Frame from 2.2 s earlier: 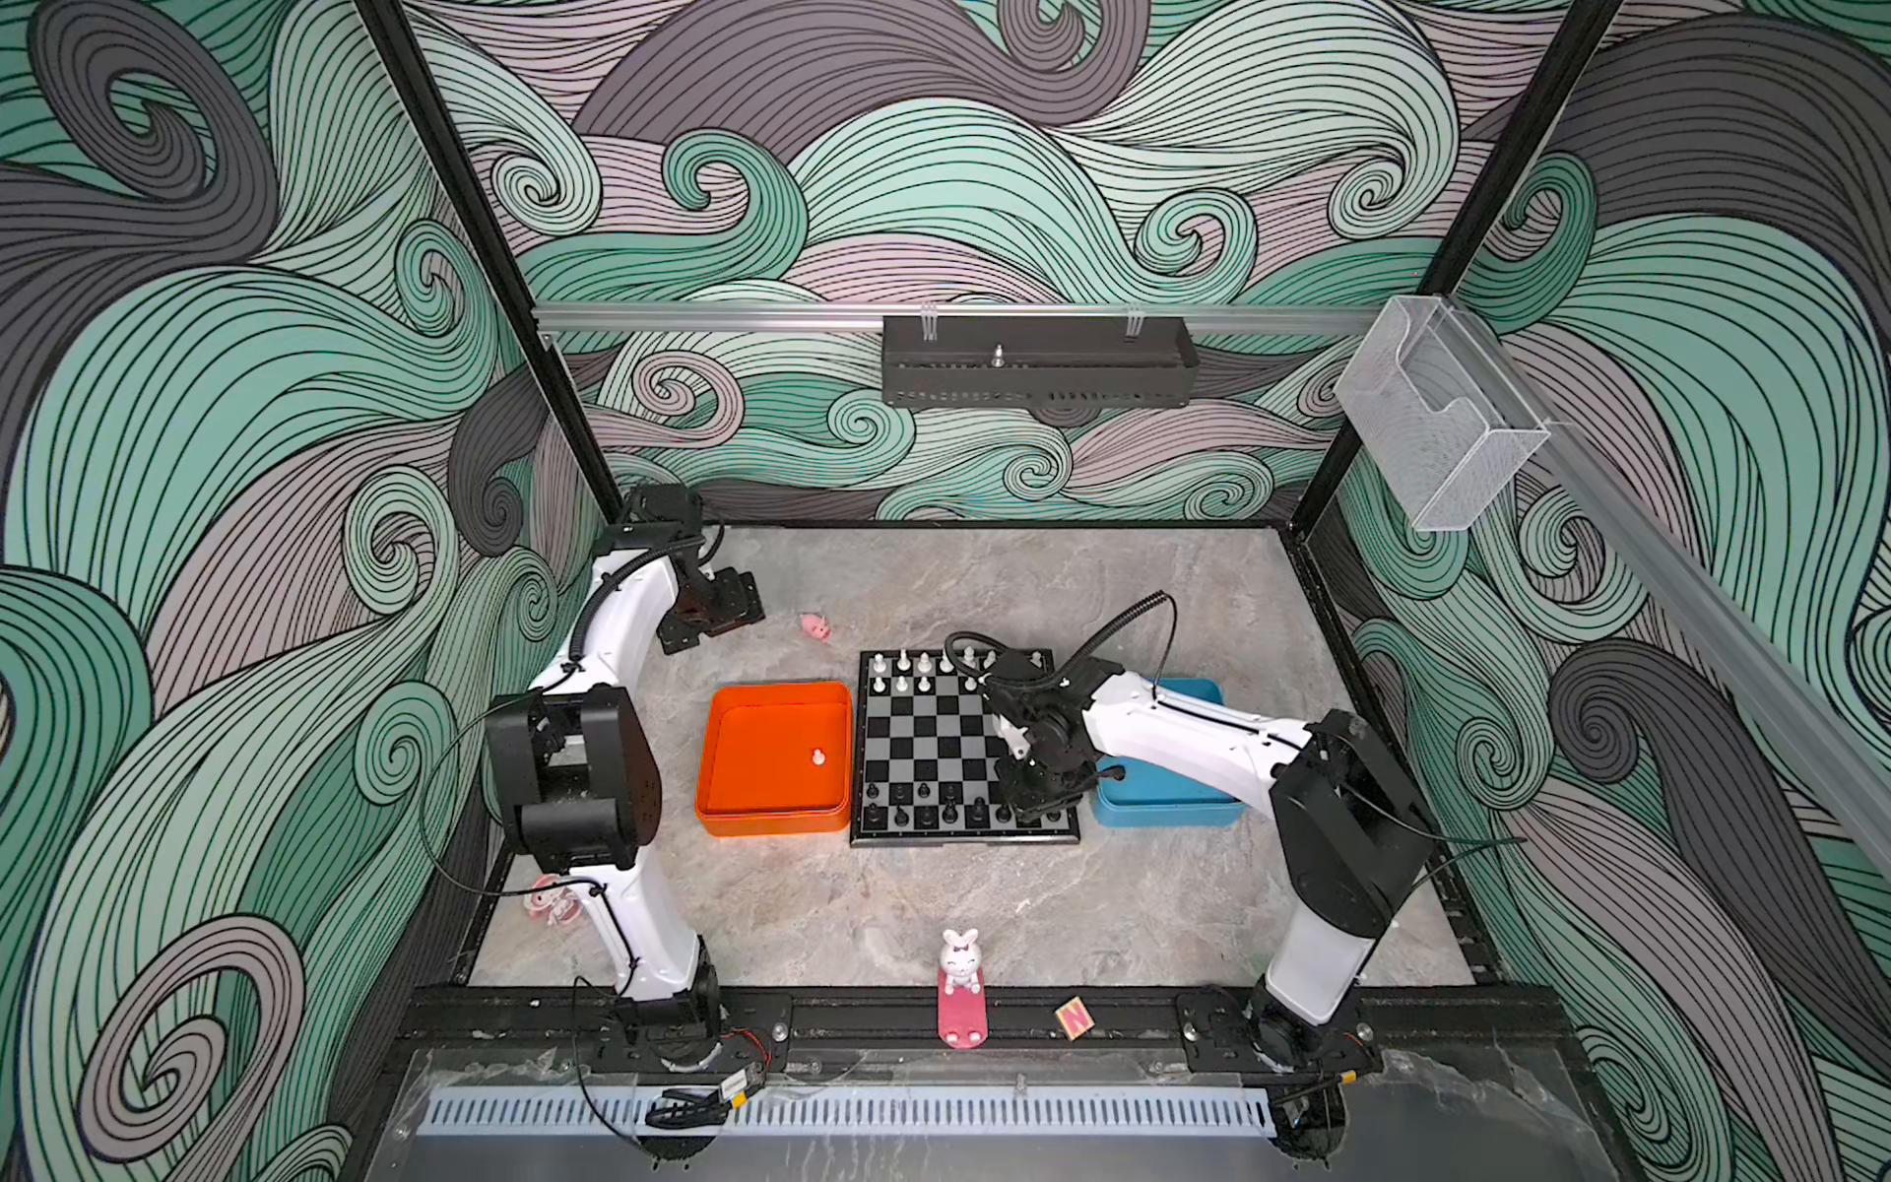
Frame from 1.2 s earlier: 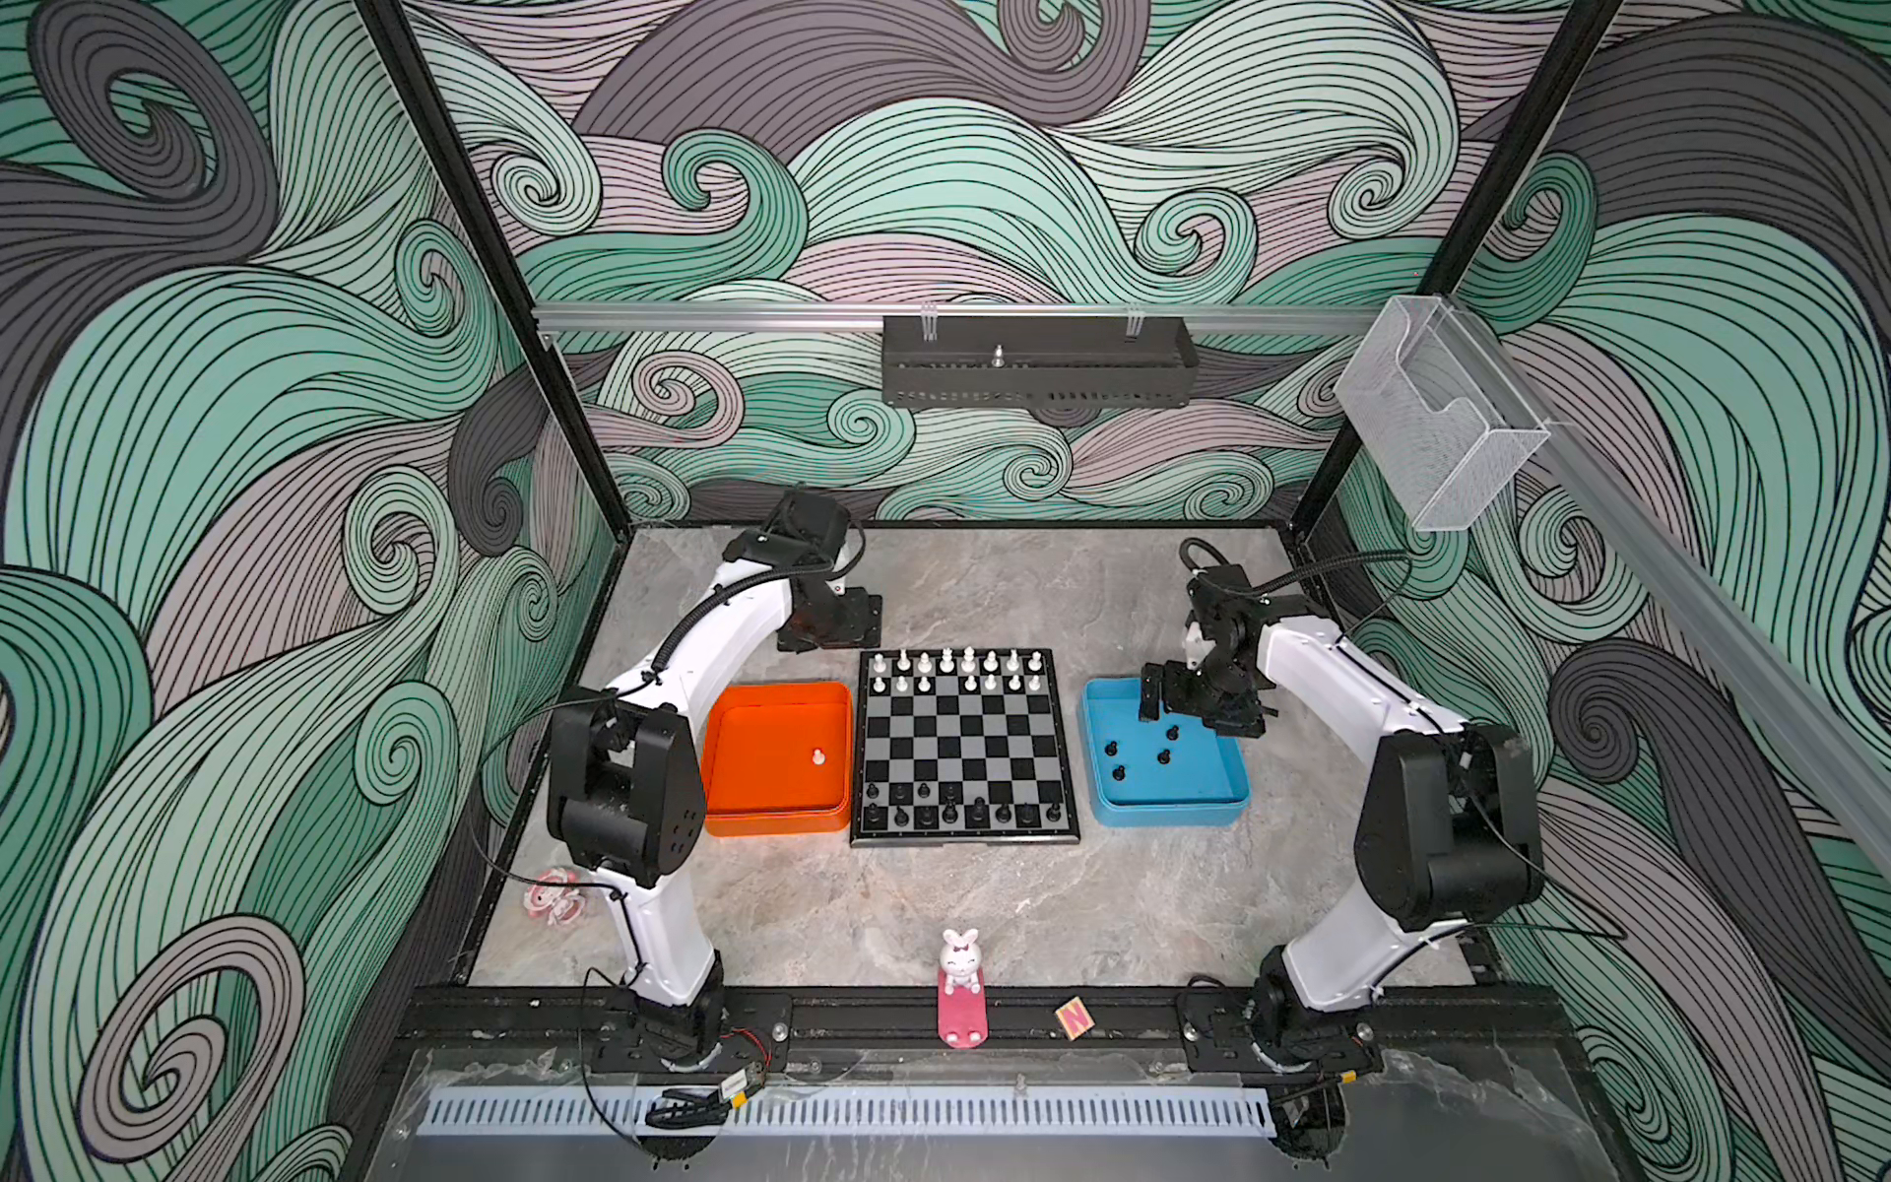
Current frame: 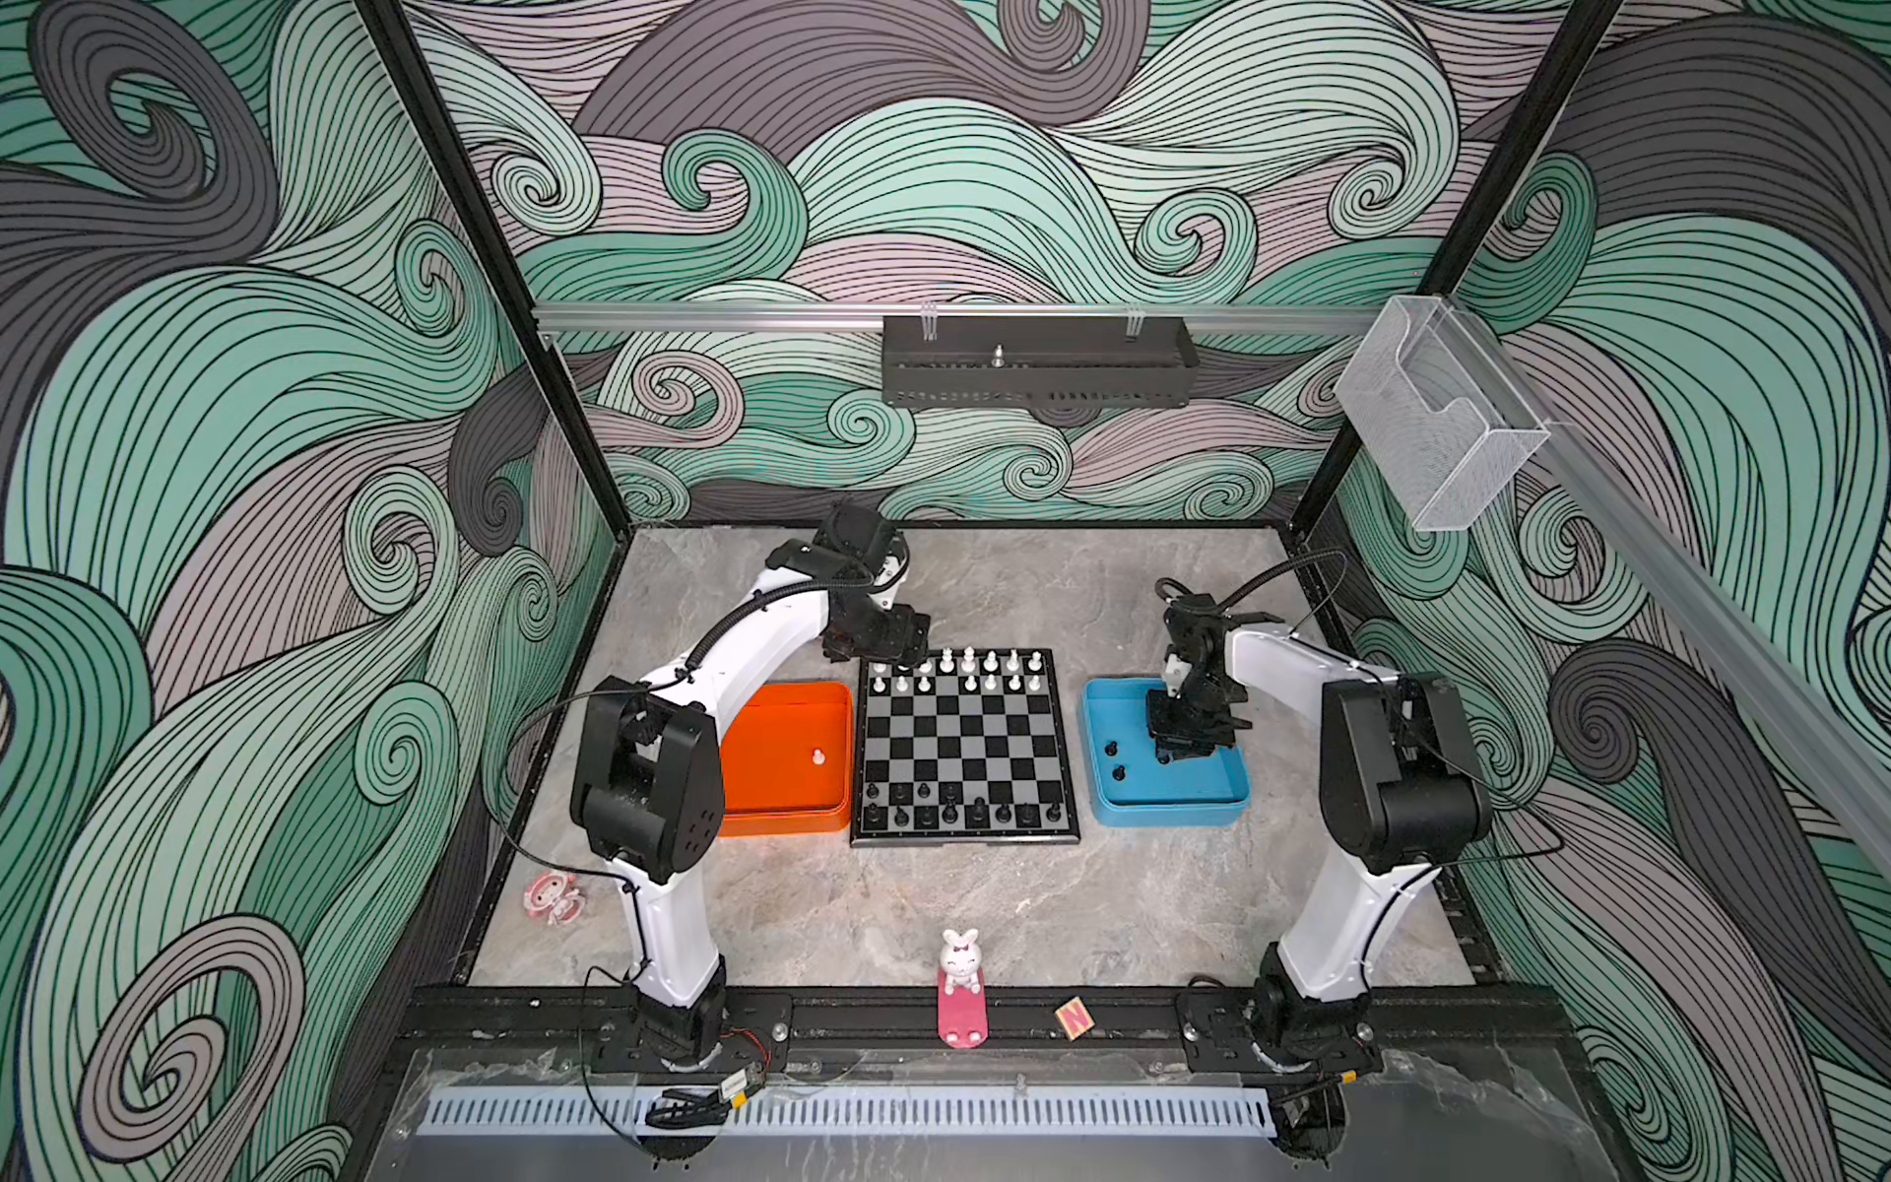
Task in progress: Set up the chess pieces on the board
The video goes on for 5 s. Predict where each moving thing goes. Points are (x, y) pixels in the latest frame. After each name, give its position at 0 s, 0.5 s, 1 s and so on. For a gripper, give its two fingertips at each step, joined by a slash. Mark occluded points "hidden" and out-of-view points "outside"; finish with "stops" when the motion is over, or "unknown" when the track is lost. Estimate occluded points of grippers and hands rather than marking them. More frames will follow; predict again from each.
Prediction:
black chess pawn: (1164, 756) (1162, 754) (1136, 743) (1091, 738) (1046, 773) (1048, 781) stops
robot's left gripper: (870, 651)/(927, 658) (871, 656)/(927, 662) (866, 654)/(922, 660) (815, 642)/(872, 638) (796, 640)/(852, 630) stops
robot's right gripper: (1158, 754)/(1173, 756) (1157, 756)/(1166, 757) (1154, 737)/(1162, 737) (1078, 733)/(1086, 731) (1040, 774)/(1047, 773) (1045, 785)/(1052, 784) (1045, 785)/(1053, 783) (1046, 785)/(1054, 783) stops

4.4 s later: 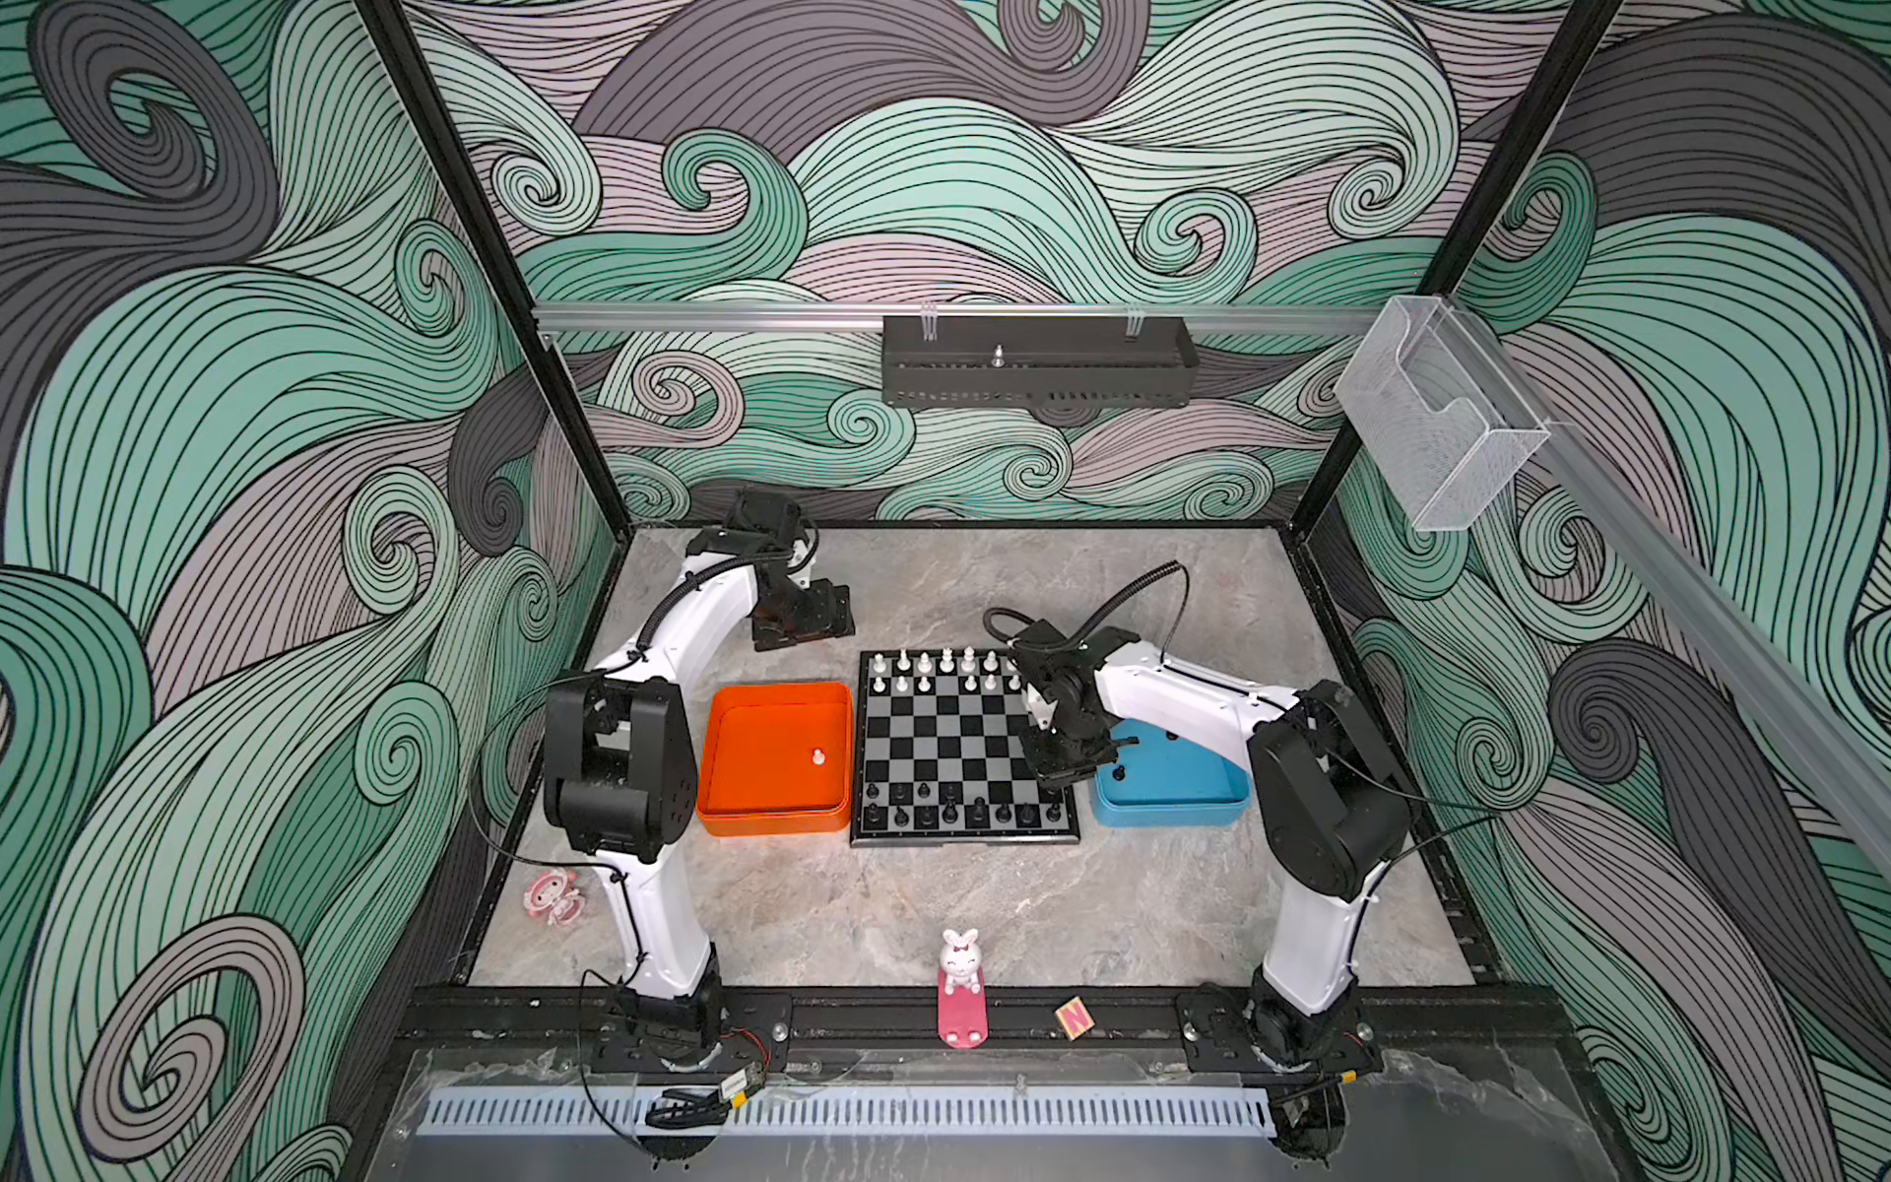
white chess pawn: (818, 756) (818, 756) (818, 756) (818, 756) (818, 756) (817, 756) (813, 756) (810, 756) (812, 742) (818, 700) (934, 656)
robot's left gripper: (799, 641)/(855, 630) (799, 641)/(855, 630) (785, 665)/(843, 651) (762, 740)/(826, 726) (771, 756)/(833, 744) (790, 760)/(828, 753) (801, 759)/(820, 755) (806, 758)/(817, 757) (807, 748)/(813, 747) (831, 669)/(837, 669) (913, 644)/(919, 644)
robot's right gripper: (1050, 785)/(1057, 784) (1043, 789)/(1067, 783) (1052, 719)/(1089, 714) (1081, 697)/(1152, 695) (1091, 703)/(1161, 704) stops

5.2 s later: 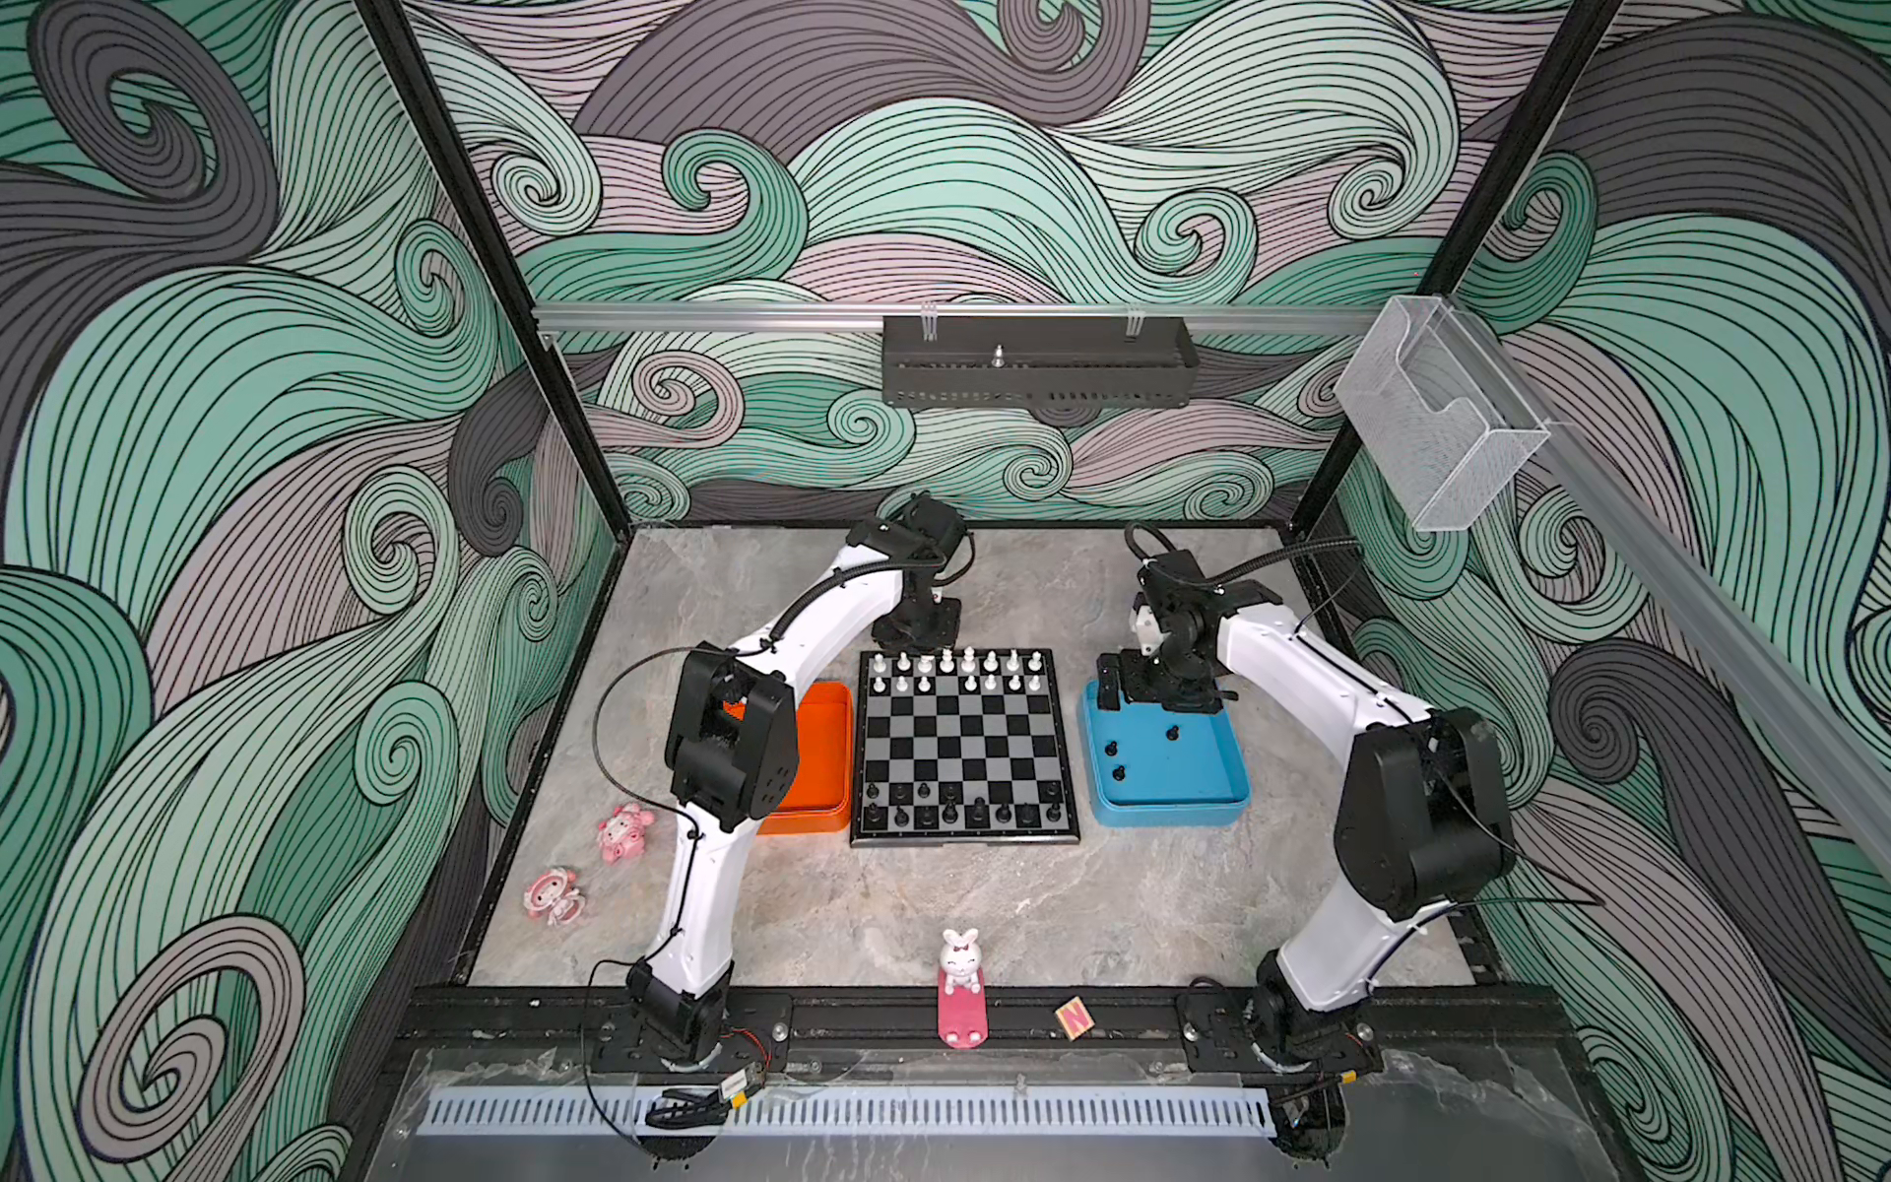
robot's left gripper: (925, 650)/(931, 651) (934, 661)/(940, 662) (942, 673)/(948, 674) stops

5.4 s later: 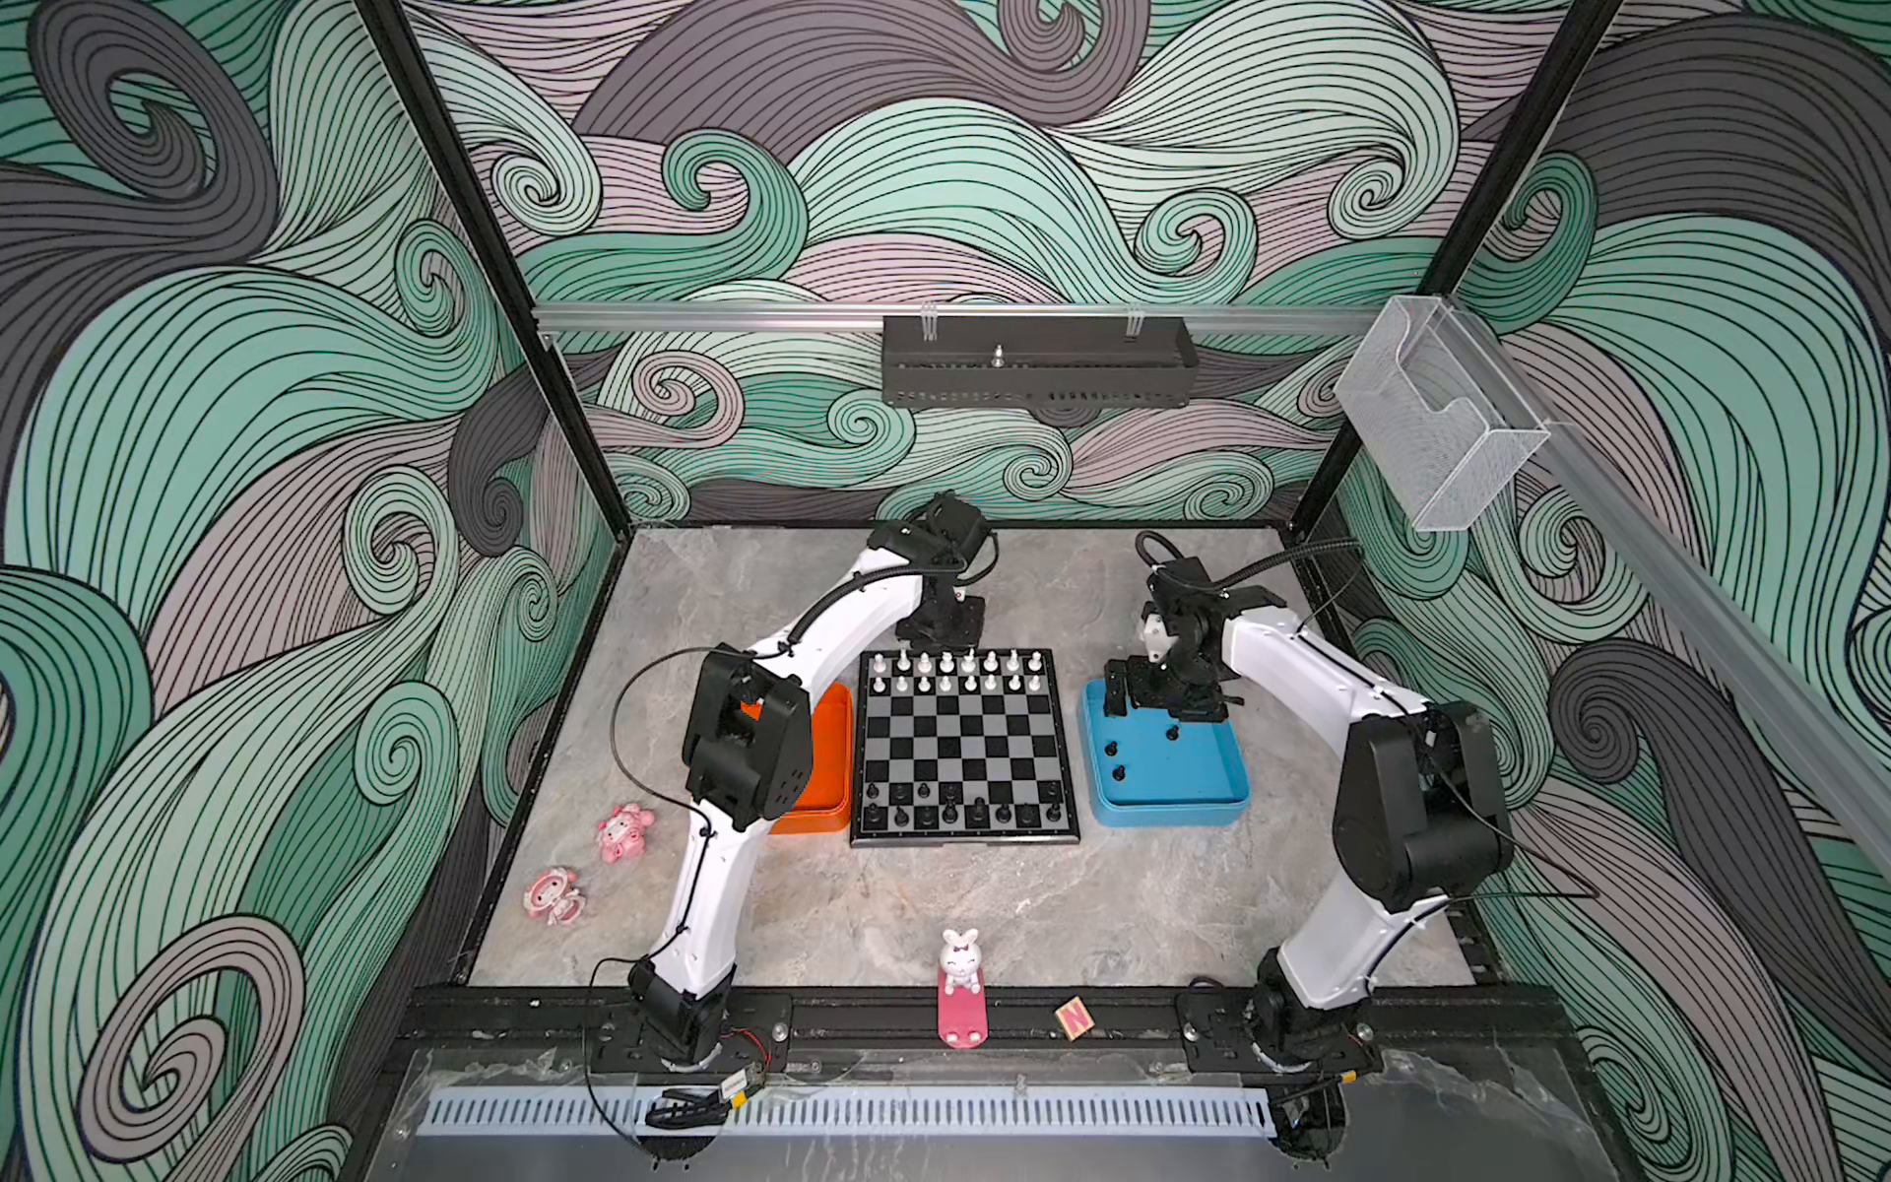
black chess pawn: (1173, 733) (1173, 733) (1173, 733) (1173, 733) (1173, 733) (1173, 733) (1173, 733) (1168, 726) (1157, 711) (1143, 694) (1102, 709)
robot's left gripper: (944, 647)/(967, 650) (896, 628)/(939, 633) (791, 618)/(840, 611) (767, 616)/(815, 604) (769, 617)/(817, 605) (767, 617)/(815, 604) (768, 618)/(816, 605) (768, 618)/(815, 604) (746, 616)/(793, 599) (726, 619)/(772, 598) (727, 619)/(771, 597)
robot's right gripper: (1108, 711)/(1178, 717) (1112, 708)/(1182, 714) (1139, 708)/(1206, 720) (1159, 726)/(1200, 735) (1165, 734)/(1187, 738) (1167, 732)/(1182, 735) (1170, 729)/(1178, 731) (1169, 726)/(1174, 727) (1153, 698)/(1158, 699) (1145, 692)/(1150, 692) (1103, 695)/(1109, 694)

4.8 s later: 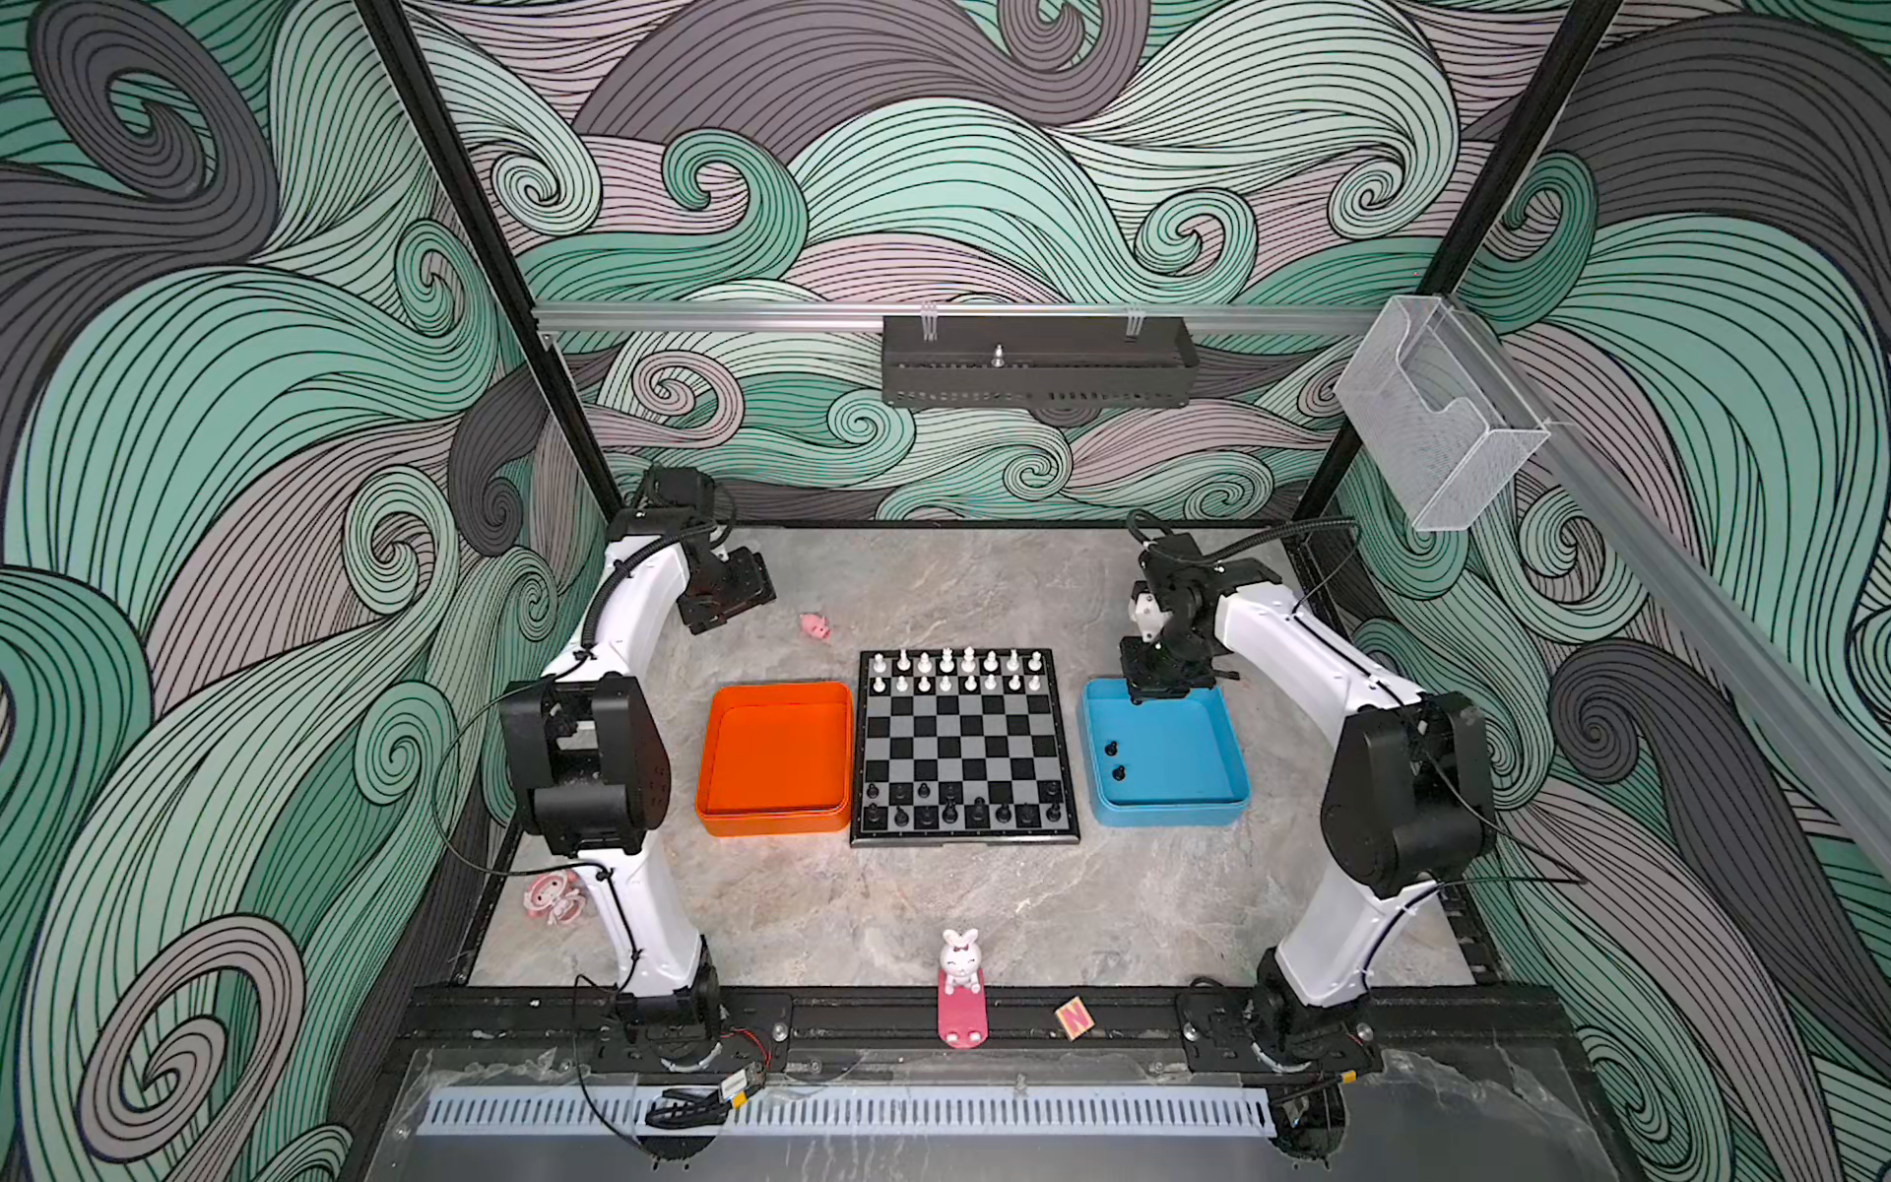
black chess pawn: (1138, 697) (1061, 723) (1019, 764) (1019, 778) stops
robot's right gripper: (1136, 696)/(1142, 695) (1057, 710)/(1062, 709) (1016, 770)/(1021, 768) (1019, 782)/(1024, 780) (1022, 783)/(1027, 781) (1023, 785)/(1029, 783) (1022, 787)/(1031, 784) (1020, 788)/(1034, 784) (1025, 771)/(1044, 765) (1059, 709)/(1100, 706) (1106, 716)/(1177, 723)

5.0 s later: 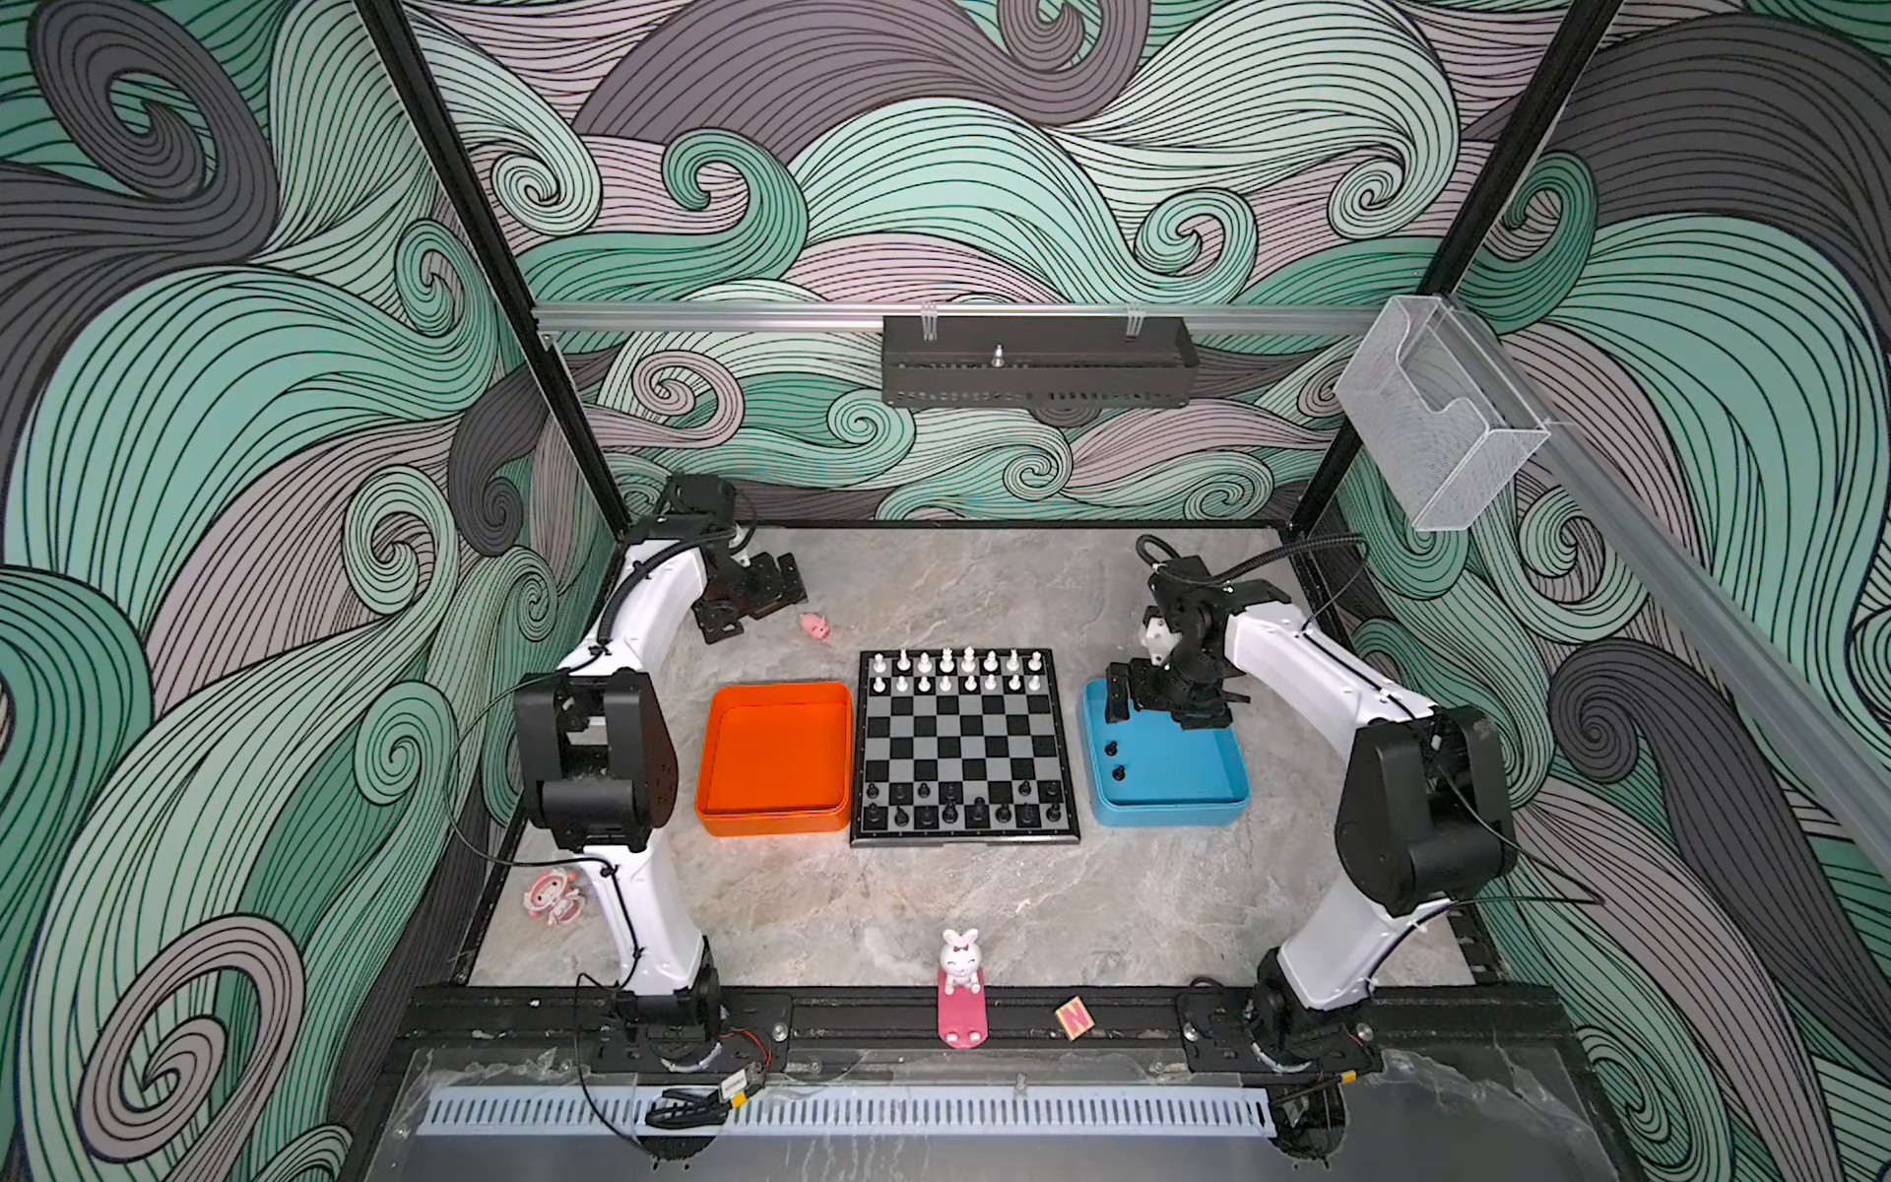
black chess pawn: (1111, 748) (1111, 748) (1111, 748) (1111, 748) (1116, 748) (1117, 748) (1119, 740) (1071, 747) (1009, 756) (969, 768) (973, 779)
robot's left gripper: (748, 628)/(808, 599) (845, 640)/(910, 627) (850, 646)/(915, 633) (851, 649)/(916, 637) (852, 650)/(916, 638) (852, 650)/(916, 638) (852, 650)/(916, 638) (824, 645)/(888, 629) (783, 639)/(846, 617) stops
robot's right gripper: (1108, 719)/(1179, 725) (1107, 731)/(1169, 737) (1112, 738)/(1145, 741) (1105, 747)/(1128, 749) (1109, 748)/(1119, 749) (1112, 749)/(1119, 749) (1117, 743)/(1123, 744) (1090, 700)/(1096, 699) (990, 738)/(996, 736) (969, 769)/(975, 767) (976, 790)/(982, 787)

